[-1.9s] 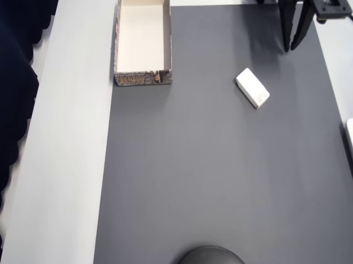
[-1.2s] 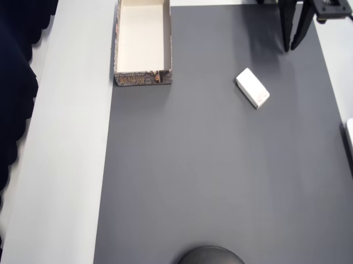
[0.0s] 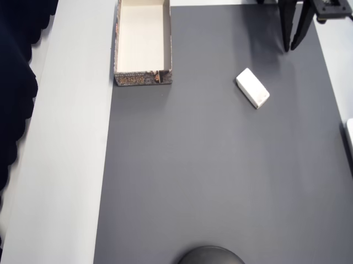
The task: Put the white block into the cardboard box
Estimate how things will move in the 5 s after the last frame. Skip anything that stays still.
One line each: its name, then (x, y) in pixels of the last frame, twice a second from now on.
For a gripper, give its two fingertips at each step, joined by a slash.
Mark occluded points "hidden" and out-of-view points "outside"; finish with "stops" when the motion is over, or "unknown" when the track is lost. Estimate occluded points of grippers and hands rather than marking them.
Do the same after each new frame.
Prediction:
black robot gripper: (287, 51)/(292, 50) (280, 45)/(285, 44) (270, 41)/(276, 40) (259, 57)/(264, 57) (253, 74)/(258, 72) (250, 71)/(255, 69) (249, 71)/(253, 67) (249, 72)/(261, 60) (246, 82)/(267, 59) (243, 92)/(265, 68) (241, 100)/(263, 75)

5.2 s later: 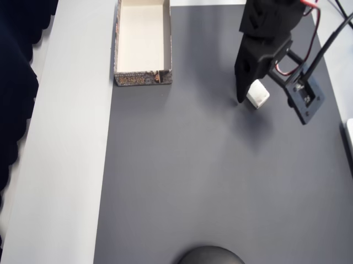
white block: (253, 88) (253, 88) (253, 88) (253, 88) (253, 88) (252, 92) (252, 90) (254, 67) (216, 41) (168, 16) (148, 22)
black robot gripper: (240, 102)/(263, 77) (239, 104)/(261, 79) (239, 104)/(261, 80) (239, 104)/(261, 80) (240, 101)/(259, 83) (243, 98)/(257, 85) (244, 96)/(257, 82) (244, 71)/(262, 61) (206, 43)/(224, 38) (159, 15)/(177, 16) (140, 22)/(157, 23)

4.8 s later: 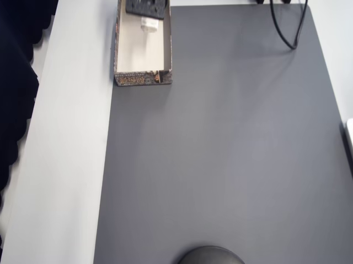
white block: (151, 16) (144, 30) (142, 39) (142, 41) (142, 43) stops
black robot gripper: (142, 16)/(159, 17) (136, 31)/(153, 31) (133, 40)/(151, 39) (133, 39)/(154, 38) (133, 39)/(157, 37) (133, 31)/(159, 29) (140, 9)/(163, 7) outside (303, 18)/(309, 16) (302, 26)/(308, 24) (288, 43)/(294, 42)

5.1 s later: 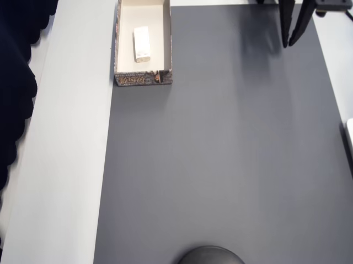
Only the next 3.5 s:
black robot gripper: (285, 47)/(291, 46) (279, 54)/(284, 52) (277, 52)/(283, 50) (277, 52)/(283, 50) (281, 52)/(287, 50) (285, 52)/(291, 50) stops

